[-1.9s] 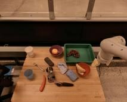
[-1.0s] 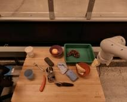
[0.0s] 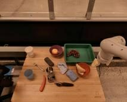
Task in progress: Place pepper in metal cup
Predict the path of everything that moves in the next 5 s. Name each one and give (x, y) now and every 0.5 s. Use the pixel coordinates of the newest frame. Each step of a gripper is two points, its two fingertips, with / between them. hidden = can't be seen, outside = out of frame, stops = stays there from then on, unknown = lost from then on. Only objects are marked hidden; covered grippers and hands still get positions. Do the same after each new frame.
robot's right gripper: (94, 66)/(107, 63) (93, 66)/(107, 63) (81, 69)/(93, 63) (67, 72)/(78, 62) (64, 74)/(75, 63) (59, 74)/(68, 63) (45, 76)/(54, 64) (37, 80)/(45, 66) (36, 80)/(44, 67) (33, 84)/(41, 71) (33, 86)/(41, 75)

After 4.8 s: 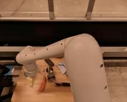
red chili pepper: (43, 84) (43, 84) (45, 84) (47, 83) (48, 83) (48, 83) (47, 83) (45, 79) (46, 73) (47, 67) (46, 67)
robot's right gripper: (33, 86)/(41, 73) (34, 87)/(42, 75) (36, 87)/(45, 77) (40, 86)/(48, 77) (40, 87)/(49, 77) (43, 84)/(47, 80) (45, 81)/(45, 80) (42, 76)/(43, 75) (42, 68)/(43, 68) (44, 63)/(44, 63) (40, 64)/(46, 60)

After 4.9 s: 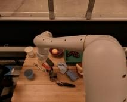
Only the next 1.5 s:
robot's right gripper: (41, 64)/(45, 61) (40, 66)/(47, 61) (41, 67)/(49, 62) (44, 67)/(51, 62)

